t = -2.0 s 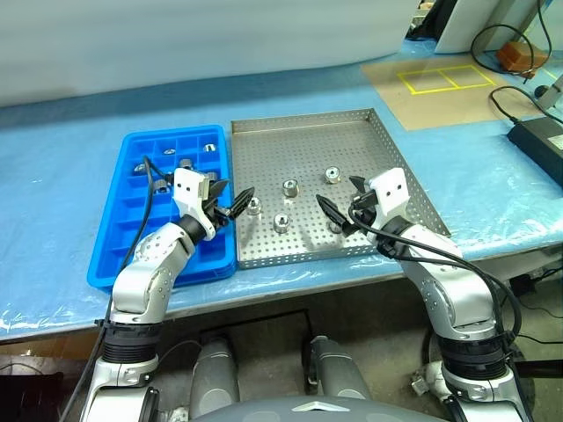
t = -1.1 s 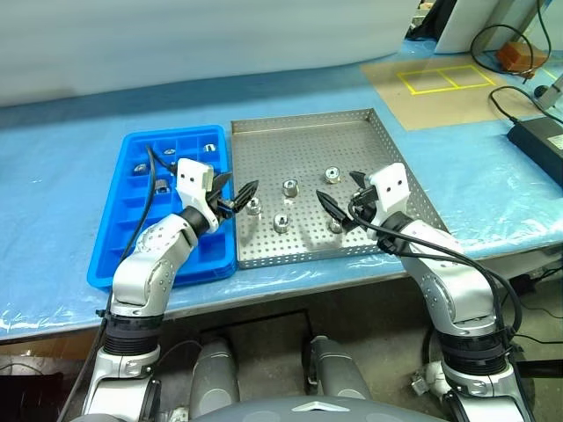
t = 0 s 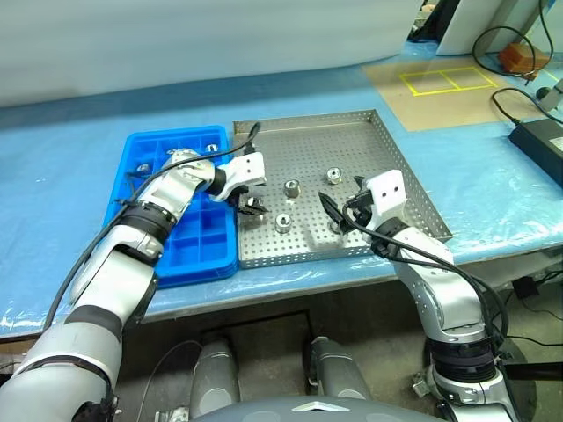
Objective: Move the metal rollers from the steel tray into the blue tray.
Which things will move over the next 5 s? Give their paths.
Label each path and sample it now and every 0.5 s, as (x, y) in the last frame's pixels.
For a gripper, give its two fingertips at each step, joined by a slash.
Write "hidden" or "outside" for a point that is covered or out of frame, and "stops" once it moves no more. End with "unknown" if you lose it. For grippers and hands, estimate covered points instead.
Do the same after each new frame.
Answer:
metal roller: (255, 206) (252, 206) (249, 206) (245, 207) (242, 207) (245, 200) (225, 178) (195, 185) (165, 192) (157, 193) (159, 191)
metal roller: (283, 222) (280, 223) (278, 223) (275, 224) (274, 224) (273, 224) (278, 224) (289, 225) (299, 225) stops
metal roller: (292, 188) (289, 188) (287, 188) (284, 188) (281, 189) (280, 188) (286, 189) (297, 190) (309, 190) stops
metal roller: (338, 224) (334, 224) (333, 224) (330, 223) (327, 223) (326, 223) (333, 224) (345, 227) (356, 230) stops
metal roller: (363, 196) (360, 195) (359, 195) (356, 194) (354, 194) (352, 193) hidden hidden (393, 206) stops
metal roller: (334, 176) (330, 175) (328, 175) (325, 174) (322, 174) (320, 173) (327, 175) hidden hidden hidden hidden
left gripper: (262, 186)/(268, 211) (256, 199)/(260, 216) (252, 200)/(252, 219) (248, 201)/(244, 219) (245, 202)/(241, 219) (249, 195)/(249, 213) (231, 168)/(230, 189) (200, 176)/(203, 192) (169, 185)/(177, 195) (161, 185)/(172, 193) (165, 180)/(183, 189)
right gripper: (354, 177)/(318, 192) (356, 185)/(321, 199) (355, 185)/(319, 199) (359, 189)/(322, 201) (362, 195)/(325, 207) (358, 190)/(321, 203) (314, 165)/(289, 193) (278, 163)/(258, 195) (243, 161)/(227, 197) (236, 158)/(222, 196) (251, 159)/(235, 194)

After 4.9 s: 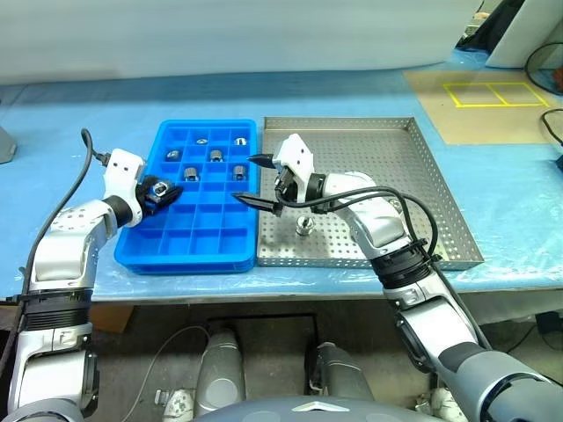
metal roller: (161, 189) (153, 200) (142, 206) (131, 212) (132, 214) (128, 215) (130, 214) (142, 207) (151, 202) (158, 198) (159, 197)
metal roller: (304, 225) (298, 225) (289, 224) (280, 223) (280, 223) (277, 223) (253, 194) (190, 207) (158, 223) (136, 236) (139, 244)
metal roller: (314, 191) (308, 190) (299, 189) (290, 188) (290, 189) (287, 189) (287, 189) (300, 190) (307, 190) (312, 191) (313, 191)
metal roller: (362, 231) (355, 230) (345, 228) (336, 226) (335, 225) (333, 225) (334, 225) (346, 229) (353, 230) (359, 231) (361, 231)
metal roller: (394, 206) hidden hidden (360, 197) (361, 197) (358, 197) hidden hidden hidden (393, 206) hidden
metal roller: hidden (355, 180) (343, 178) (332, 176) (331, 176) (329, 176) (330, 176) (344, 178) (353, 180) (359, 182) hidden
left gripper: (167, 180)/(183, 188) (158, 180)/(182, 193) (217, 193)/(233, 212) (275, 207)/(284, 230) (285, 213)/(290, 236) (284, 213)/(290, 234) (264, 185)/(271, 203) (197, 197)/(210, 211) (163, 212)/(178, 224) (139, 225)/(155, 236) (153, 195)/(175, 210)
right gripper: (247, 158)/(231, 194) (267, 160)/(249, 193) (304, 170)/(282, 199) (342, 179)/(315, 205) (355, 183)/(325, 207) (352, 181)/(323, 206) (327, 169)/(302, 199) (265, 172)/(249, 206) (248, 177)/(236, 212) (244, 180)/(234, 215) (265, 169)/(251, 202)

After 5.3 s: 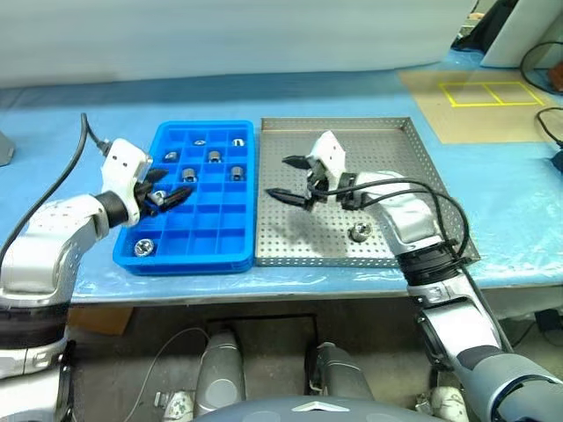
metal roller: (159, 197) (140, 207) (128, 215) (130, 215) (130, 215) (130, 215) (128, 216) (136, 210) (154, 199) (161, 196) (160, 196)
metal roller: (144, 248) (127, 260) (117, 270) (119, 270) (119, 270) (119, 270) (116, 271) (123, 265) (139, 252) (146, 248) (145, 247)
metal roller: (312, 191) (297, 190) (287, 189) (287, 188) (285, 186) (285, 187) (279, 175) (244, 179) (192, 198) (175, 214) (180, 220)
metal roller: (361, 231) (345, 227) (335, 224) (337, 224) (337, 225) (338, 225) (337, 225) (344, 227) (356, 233) (361, 234) (361, 232)
metal roller: hidden (371, 201) (359, 197) (362, 197) (362, 197) (362, 197) (361, 197) hidden hidden hidden hidden
left gripper: (168, 171)/(194, 188) (245, 160)/(265, 178) (290, 164)/(306, 181) (289, 174)/(303, 189) (286, 179)/(296, 193) (285, 181)/(294, 194) (277, 169)/(287, 185) (241, 173)/(254, 188) (190, 194)/(205, 206) (169, 204)/(188, 216) (194, 194)/(214, 213)
right gripper: (281, 160)/(265, 191) (345, 153)/(318, 178) (372, 160)/(340, 182) (365, 165)/(333, 188) (362, 164)/(331, 187) (361, 163)/(329, 185) (346, 159)/(317, 183) (307, 165)/(286, 195) (258, 180)/(248, 216) (251, 184)/(243, 221) (279, 182)/(269, 217)

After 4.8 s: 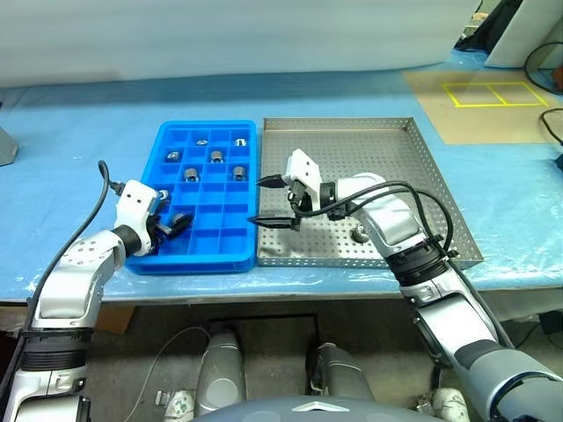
metal roller: (162, 196) (158, 197) (148, 203) (147, 204) (145, 205) (137, 207) (150, 200) stops
metal roller: (146, 247) (143, 248) (135, 254) (134, 256) (133, 257) (128, 259) (137, 252) stops
metal roller: (180, 221) (179, 219) (171, 223) (170, 224) (169, 225) (164, 226) (173, 221) stops
metal roller: (361, 233) (362, 229) (354, 228) (353, 226) (333, 209) (281, 177) (221, 179) (215, 181) (216, 182) (215, 182) (207, 168)
left gripper: (171, 202)/(193, 216) (228, 183)/(247, 208) (260, 204)/(276, 230) (267, 209)/(281, 235) (246, 195)/(262, 220) (193, 158)/(215, 183) (148, 156)/(175, 177) (142, 154)/(172, 174) (148, 156)/(178, 175) (149, 159)/(179, 178) (142, 159)/(172, 177)
right gripper: (255, 183)/(246, 219) (316, 181)/(303, 214) (338, 196)/(322, 224) (348, 209)/(334, 229) (329, 200)/(318, 217) (275, 167)/(264, 186) (216, 170)/(206, 189) (213, 174)/(203, 190) (214, 175)/(204, 191) (213, 175)/(204, 191) (205, 159)/(196, 178)

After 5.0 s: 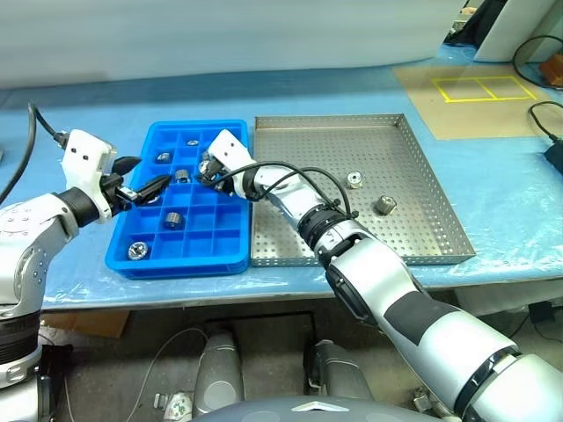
metal roller: (151, 200) (154, 197) (155, 197) (148, 200) (137, 206) (132, 210) stops
metal roller: (138, 251) (140, 249) (140, 249) (135, 253) (127, 259) (123, 263) stops
metal roller: (173, 221) (175, 219) (176, 219) (171, 221) (163, 225) (159, 228) (155, 232) stops
metal roller: (207, 168) (203, 177) (205, 189) (203, 197) (196, 200) (192, 203) stops
metal roller: (385, 205) (388, 206) (388, 206) (381, 204) (370, 202) (365, 199) (361, 196) (363, 197) (364, 197) (366, 194) (284, 174)
metal roller: (355, 179) (357, 180) (357, 180) (351, 179) (342, 177) (336, 176) (330, 175) (333, 176) (333, 176) (333, 176) hidden
left gripper: (142, 159)/(172, 177) (135, 165)/(166, 181) (134, 165)/(165, 181) (165, 164)/(193, 182) (215, 164)/(239, 183) (245, 165)/(263, 184) (254, 167)/(271, 186) (248, 173)/(265, 193) (245, 177)/(262, 196) (241, 175)/(258, 195) (188, 178)/(208, 200)
right gripper: (205, 159)/(196, 178) (203, 169)/(194, 186) (200, 177)/(187, 192) (245, 169)/(229, 184) (323, 158)/(301, 174) (374, 165)/(349, 180) (395, 173)/(369, 185) (360, 179)/(337, 187) (368, 185)/(352, 189) (367, 183)/(352, 187) (271, 159)/(259, 172)

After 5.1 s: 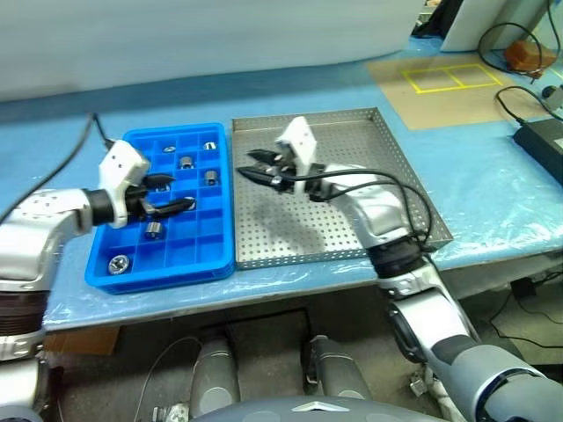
metal roller: (130, 211) (145, 203) (157, 196) (149, 201) (136, 207) (140, 205) (137, 206) (145, 202) (161, 194) (166, 191) (167, 192)
metal roller: (119, 265) (132, 255) (142, 248) (137, 251) (128, 258) (131, 255) (128, 256) (133, 253) (145, 244) (150, 241) (150, 241)
metal roller: (154, 229) (167, 223) (178, 218) (173, 220) (163, 225) (166, 223) (164, 223) (168, 221) (180, 215) (185, 213) (186, 214)
metal roller: (188, 204) (201, 199) (210, 196) (205, 197) (196, 200) (198, 199) (196, 199) (201, 198) (214, 194) (218, 193) (219, 193)
metal roller: (264, 169) (239, 192) (236, 214) (231, 215) (223, 217) (225, 215) (223, 215) (227, 215) (239, 212) stops
metal roller: hidden hidden (358, 181) (353, 180) (343, 178) (344, 177) (338, 175) (267, 182) (198, 214) (206, 236) (213, 244)
left gripper: (175, 178)/(195, 201) (150, 174)/(173, 197) (144, 180)/(172, 201) (175, 176)/(199, 197) (207, 171)/(228, 192) (203, 178)/(223, 199) (203, 178)/(223, 198) (164, 195)/(187, 216) (124, 213)/(150, 234) (137, 209)/(166, 228) (172, 186)/(199, 203)
right gripper: (247, 153)/(236, 169) (218, 174)/(206, 199) (208, 192)/(197, 226) (272, 181)/(258, 203) (341, 173)/(323, 186) (342, 172)/(330, 184) (340, 170)/(330, 181) (271, 176)/(260, 192) (202, 205)/(193, 227) (216, 208)/(211, 232) (283, 165)/(270, 191)

